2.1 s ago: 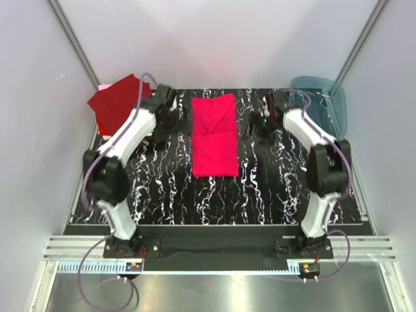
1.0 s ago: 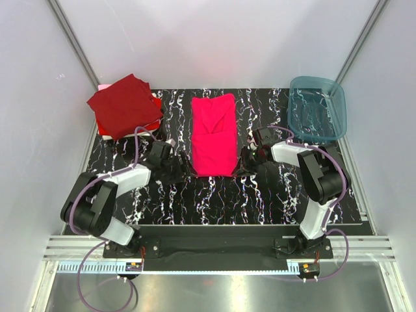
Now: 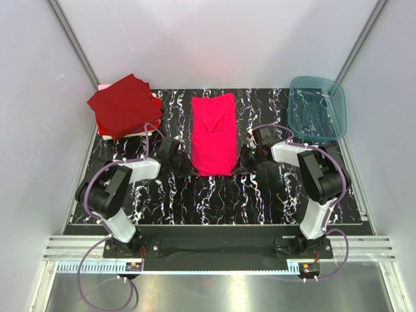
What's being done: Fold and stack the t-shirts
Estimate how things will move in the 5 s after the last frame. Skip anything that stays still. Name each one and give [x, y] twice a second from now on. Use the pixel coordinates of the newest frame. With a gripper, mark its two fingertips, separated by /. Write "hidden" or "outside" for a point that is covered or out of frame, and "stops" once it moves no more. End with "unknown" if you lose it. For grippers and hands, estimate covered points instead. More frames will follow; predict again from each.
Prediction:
bright pink t-shirt: [214, 136] [214, 146] [217, 153] [219, 158] [221, 161] [221, 155] [221, 155] [223, 155] [224, 154] [213, 150] [189, 131]
robot's left gripper: [197, 173]/[197, 172] [197, 182]/[197, 182] [201, 209]/[201, 209] [200, 193]/[200, 193] [197, 155]/[197, 155] [179, 149]/[198, 143] [181, 157]/[198, 151] [197, 152]/[205, 148] [215, 151]/[215, 151] [204, 137]/[204, 137] [185, 118]/[186, 118]
robot's right gripper: [232, 172]/[233, 173] [236, 182]/[236, 182] [246, 202]/[246, 202] [250, 188]/[250, 188] [245, 146]/[245, 146] [241, 137]/[259, 144] [244, 170]/[259, 177] [240, 176]/[253, 183] [240, 176]/[252, 182] [245, 174]/[257, 180] [245, 175]/[257, 181]

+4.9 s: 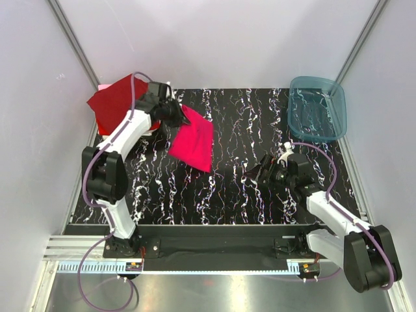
bright pink t-shirt: [193, 139] [172, 95] [145, 74] [139, 84] [134, 95] [130, 105] stops
robot's left gripper: [188, 123]/[188, 123] [163, 79]/[164, 79] [137, 57]/[137, 56] [120, 85]/[120, 85] [110, 96]/[110, 95] [103, 111]/[108, 104] [96, 120]/[107, 104] [87, 121]/[101, 103] [104, 136]/[125, 128] [122, 159]/[143, 156] [120, 163]/[141, 158]

